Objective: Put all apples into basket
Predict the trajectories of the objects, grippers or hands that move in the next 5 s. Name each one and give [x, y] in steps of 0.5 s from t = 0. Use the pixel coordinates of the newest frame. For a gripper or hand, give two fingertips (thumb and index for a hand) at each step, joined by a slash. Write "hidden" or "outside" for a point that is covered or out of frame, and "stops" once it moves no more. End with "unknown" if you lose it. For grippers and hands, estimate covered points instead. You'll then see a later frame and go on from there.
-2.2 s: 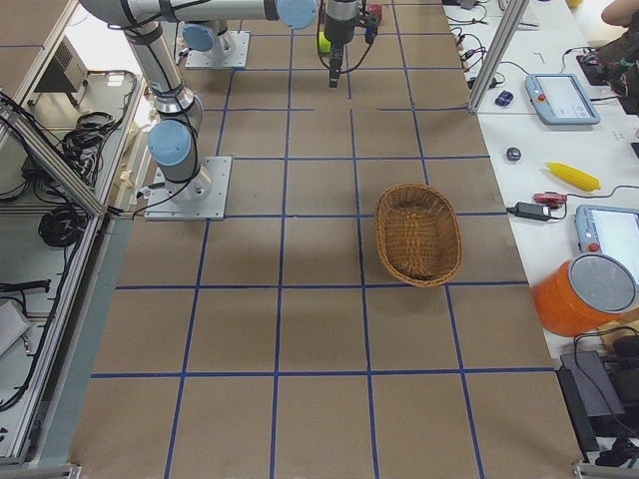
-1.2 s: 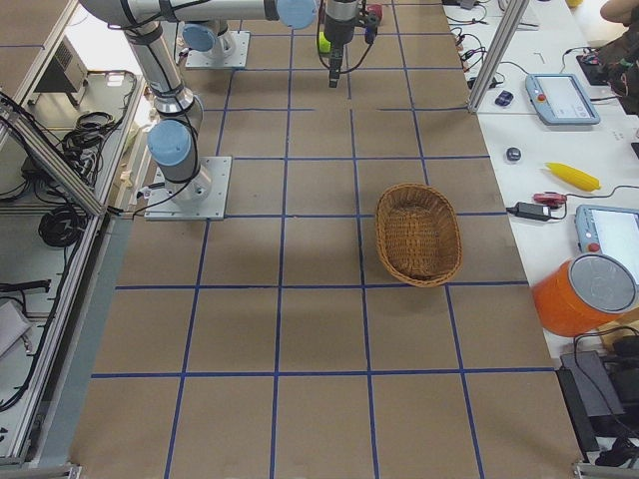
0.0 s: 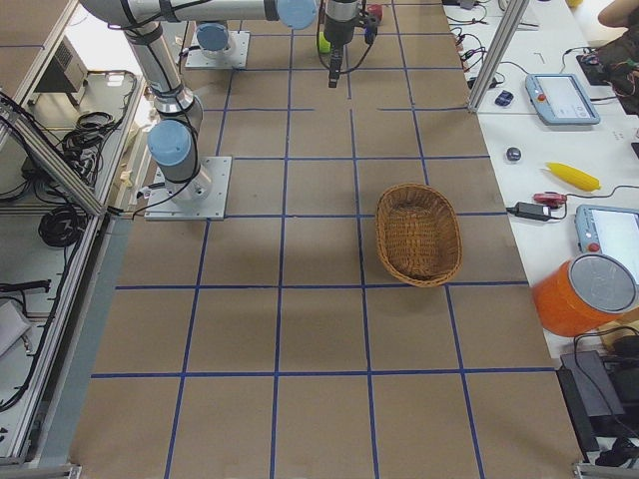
green apple: [326, 42] [326, 41] [326, 43] [335, 62] [343, 81] [349, 94] [349, 98] stops
robot's left gripper: [329, 21]/[327, 33] [328, 34]/[326, 45] [330, 36]/[329, 46] [345, 41]/[348, 52] [349, 72]/[354, 84] [348, 90]/[353, 102] [350, 79]/[355, 93] [350, 36]/[353, 49] outside/[339, 11] outside/[330, 0] outside/[327, 8]
robot's right gripper: [334, 68]/[332, 87] [334, 68]/[332, 87] [334, 68]/[332, 87] [335, 68]/[333, 87] [337, 69]/[335, 88] [339, 77]/[338, 96] [354, 81]/[352, 101] [365, 86]/[365, 105] [363, 82]/[364, 100] [358, 84]/[358, 101] [355, 90]/[355, 107]

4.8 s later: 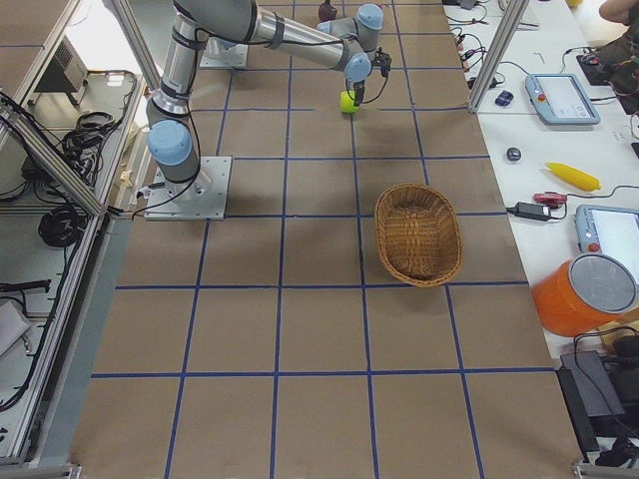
green apple: [349, 102] [349, 102] [350, 101] [352, 95] [372, 124] [400, 167] [412, 212] [415, 243] [413, 255] [411, 261] [411, 261]
dark purple-red apple: [327, 13] [327, 13] [327, 13] [327, 13] [335, 22] [345, 35] [348, 62] [350, 84] [350, 96] [350, 102] [350, 102]
robot's left gripper: outside/[328, 5] [330, 3]/[326, 13] [329, 8]/[326, 17] [330, 11]/[326, 20] [335, 11]/[332, 19] [346, 25]/[345, 36] [348, 57]/[351, 68] [347, 86]/[352, 96] [349, 87]/[354, 100] [358, 57]/[362, 70] [358, 13]/[359, 25]
robot's right gripper: [356, 88]/[356, 105] [353, 92]/[353, 109] [350, 95]/[350, 112] [349, 95]/[349, 110] [371, 94]/[368, 110] [400, 152]/[398, 171] [409, 206]/[412, 227] [416, 243]/[421, 264] [413, 249]/[418, 272] [411, 243]/[418, 268] [403, 190]/[413, 213]

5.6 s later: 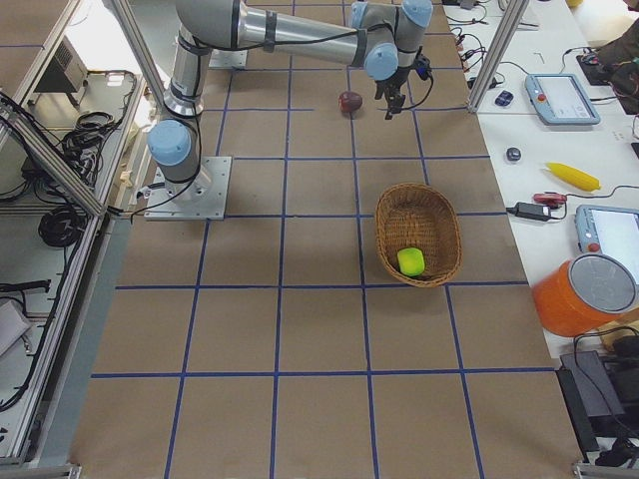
dark purple-red apple: [350, 102] [350, 102] [350, 102] [350, 102] [350, 103] [352, 105] [374, 126] [395, 151] [408, 191] [418, 223] [419, 230]
red-yellow apple: hidden hidden hidden hidden [376, 15] [376, 18] hidden hidden hidden [341, 103] hidden
robot's left gripper: outside/[359, 8] outside/[369, 9] [371, 7]/[369, 17] [373, 9]/[371, 19] [374, 12]/[372, 20] [374, 17]/[373, 24] [370, 32]/[373, 41] [355, 62]/[358, 73] [343, 89]/[346, 100] [342, 90]/[345, 104] [338, 63]/[341, 76]
robot's right gripper: [381, 107]/[391, 126] [366, 81]/[372, 99] [358, 83]/[362, 101] [353, 90]/[355, 108] [349, 94]/[350, 112] [351, 97]/[352, 112] [374, 104]/[373, 119] [401, 158]/[402, 176] [418, 204]/[423, 222] [417, 217]/[420, 236] [415, 221]/[417, 241]

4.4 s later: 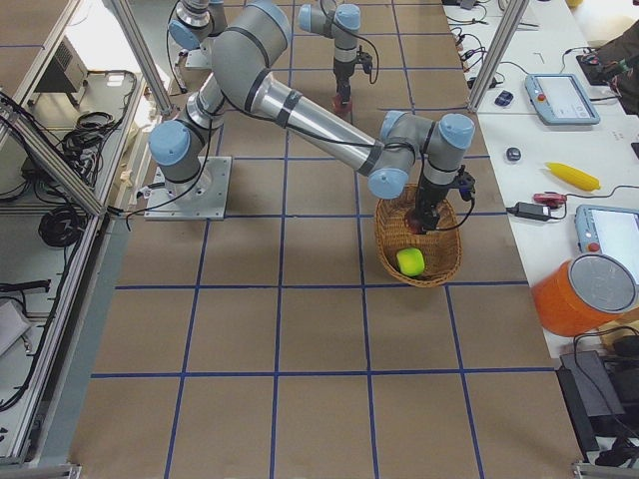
dark purple-red apple: [418, 221] [418, 229] [420, 233] stops
red-yellow apple: [341, 103] [341, 103] hidden hidden hidden [341, 103] [341, 103] [342, 103] [345, 103] [347, 103] [374, 127]
robot's left gripper: [341, 91]/[344, 105] [341, 73]/[345, 87] [328, 29]/[329, 43] outside/[327, 8] outside outside stops
robot's right gripper: [418, 215]/[421, 234] [415, 221]/[418, 240] [416, 217]/[419, 240] [407, 170]/[411, 192] [384, 101]/[392, 119] [363, 80]/[372, 97] [351, 86]/[360, 104] [344, 89]/[352, 106] [338, 96]/[345, 113] [344, 98]/[350, 112] [379, 102]/[384, 118]

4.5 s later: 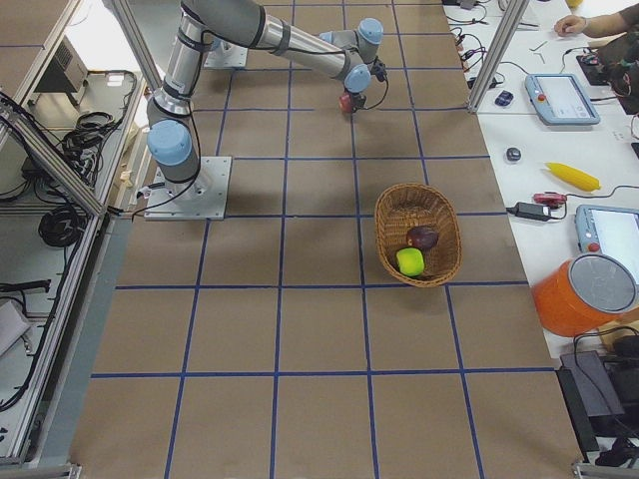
red-yellow apple: [347, 103] [375, 127] [402, 152] [422, 175] [422, 196] [424, 215] [436, 221] stops
human hand: [563, 32]/[555, 29] [573, 37]/[565, 31] [582, 41]/[576, 34] [589, 45]/[583, 36] outside outside outside outside [606, 35]/[600, 32] [599, 40]/[593, 35] [592, 44]/[587, 39]
robot's right gripper: [344, 98]/[350, 112] [380, 102]/[385, 118] [413, 127]/[419, 143] [425, 184]/[432, 202] [422, 202]/[427, 221] [418, 195]/[424, 218] [404, 147]/[409, 171] [369, 99]/[371, 121] [339, 73]/[339, 93] [333, 68]/[333, 89] [333, 69]/[333, 90]

